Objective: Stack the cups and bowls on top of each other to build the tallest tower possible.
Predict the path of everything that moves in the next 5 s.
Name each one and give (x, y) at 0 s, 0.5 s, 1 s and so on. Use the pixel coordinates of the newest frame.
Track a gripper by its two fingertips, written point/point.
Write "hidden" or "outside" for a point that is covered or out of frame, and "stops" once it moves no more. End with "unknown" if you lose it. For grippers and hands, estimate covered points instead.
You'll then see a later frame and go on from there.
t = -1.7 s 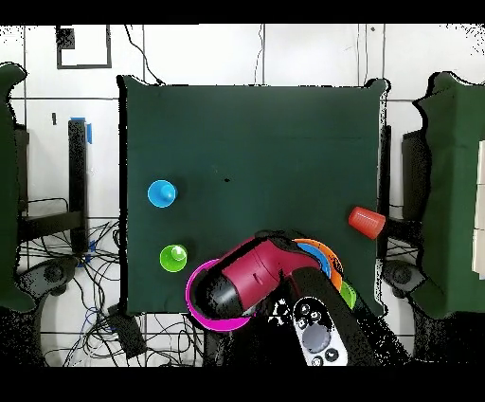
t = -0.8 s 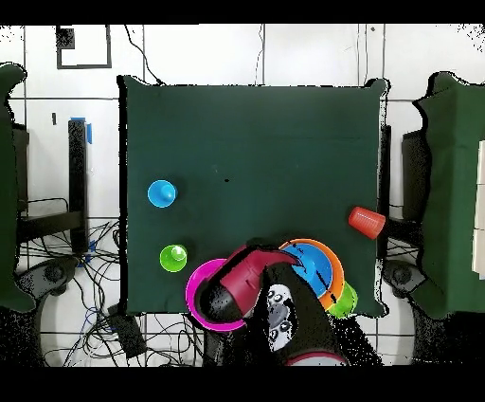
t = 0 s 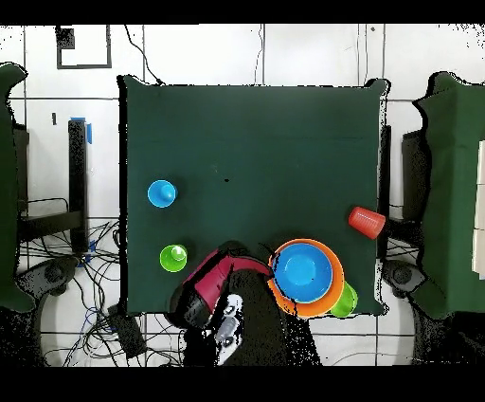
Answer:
pink bowl: hidden (226, 290) (232, 289) (233, 284) (233, 280) stops
gripper: (255, 275)/(268, 276) (241, 265)/(255, 264) (233, 253)/(246, 253) (220, 256)/(233, 255) (218, 256)/(231, 255) (220, 252)/(234, 252) (217, 251)/(230, 252) (215, 252)/(229, 253) (215, 251)/(229, 252) (213, 251)/(227, 252) (210, 250)/(224, 251)

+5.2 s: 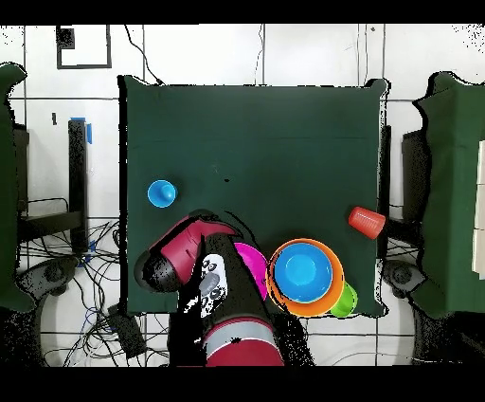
pink bowl: (233, 278) (233, 278) (233, 278) (233, 278) (233, 278) (236, 277) (241, 275) (248, 270) (253, 262) (255, 259) (256, 257)
orange bowl: (305, 278) (305, 278) (305, 278) (305, 278) (306, 277) (308, 276) (311, 275) (311, 274) (313, 272) (317, 270) (317, 270)
blue bowl: (302, 273) (302, 273) (302, 273) (302, 273) (303, 273) (305, 271) (308, 269) (308, 269) (311, 268) hidden hidden
gripper: (210, 249)/(223, 251) (206, 246)/(220, 248) (202, 248)/(216, 249) (203, 254)/(217, 255) (206, 254)/(220, 255) (218, 255)/(218, 255) (219, 254)/(219, 254) (227, 248)/(227, 248) (233, 235)/(233, 235) (232, 234)/(232, 234) (225, 237)/(225, 237)

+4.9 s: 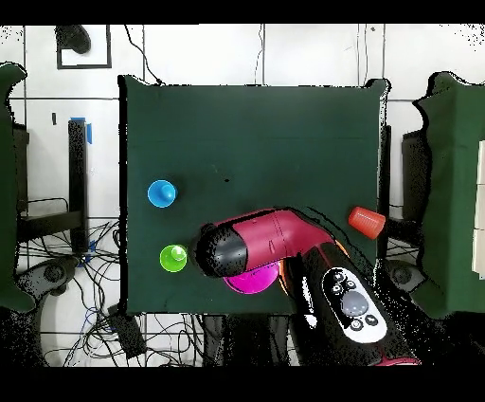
pink bowl: (256, 257) (258, 254) (271, 267) (262, 284) (272, 279) (306, 275) (325, 267) (330, 265) (327, 265) (296, 254) (261, 225)
blue bowl: hidden (316, 265) (327, 265) (324, 265) (324, 265) hidden hidden hidden hidden (325, 265) (325, 265)
gripper: (226, 236)/(226, 236) (228, 239)/(228, 239) (246, 250)/(246, 250) (224, 271)/(224, 271) (235, 270)/(235, 270) (291, 261)/(291, 261) (302, 268)/(302, 268) (292, 264)/(304, 267) (280, 263)/(295, 265) (246, 267)/(262, 265) (241, 271)/(257, 269)

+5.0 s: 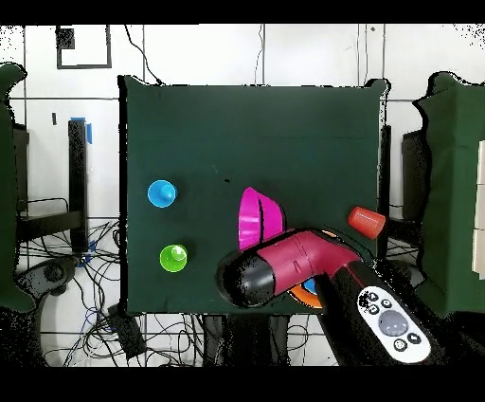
pink bowl: (261, 225) (298, 197) (285, 205) (275, 200) (283, 196) (280, 198) stops
gripper: (241, 271)/(257, 269) (250, 274)/(266, 273) (251, 266)/(266, 265) (242, 240)/(256, 239) (230, 235)/(243, 234) (239, 237)/(253, 237) (254, 234)/(268, 236) (257, 236)/(271, 239) (257, 235)/(271, 238) (250, 243)/(264, 249) (256, 235)/(270, 240)

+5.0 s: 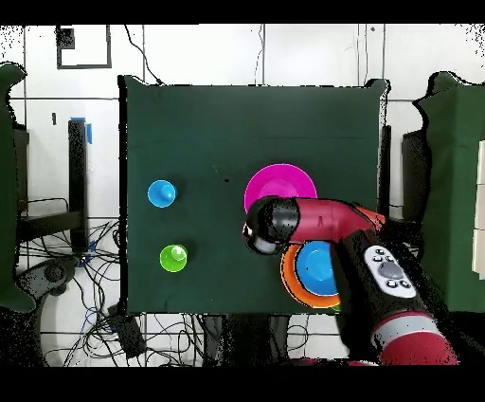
pink bowl: (280, 199) (279, 203) (277, 207) (277, 209) (280, 211) (279, 210) (276, 207) (282, 209) (289, 204) (314, 209) (311, 216)
gripper: (257, 234)/(271, 239) (253, 229)/(267, 229) (240, 223)/(253, 222) (237, 220)/(250, 218) (243, 213)/(245, 213) (245, 211)/(247, 210) (249, 209)/(250, 209) (258, 213)/(258, 213) (266, 213)/(266, 213) (302, 224)/(302, 224) (296, 227)/(296, 227)

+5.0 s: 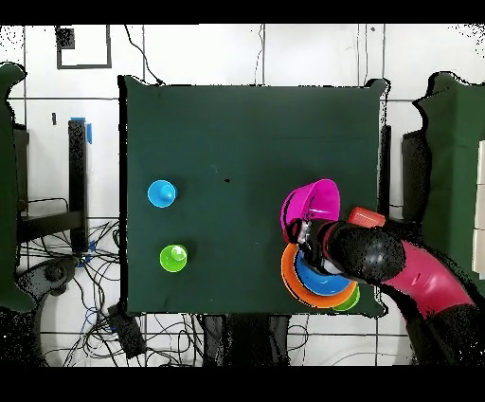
pink bowl: (311, 216) (308, 220) (312, 246) (317, 259) (311, 230) (308, 206) stops
gripper: (297, 227)/(297, 227) (291, 228)/(291, 228) (297, 250)/(297, 250) (301, 259)/(301, 259) (291, 262)/(308, 266) (290, 263)/(307, 267) (286, 261)/(303, 264) (264, 239)/(280, 238) (256, 231)/(270, 231) (264, 222)/(278, 222) (265, 222)/(280, 223)

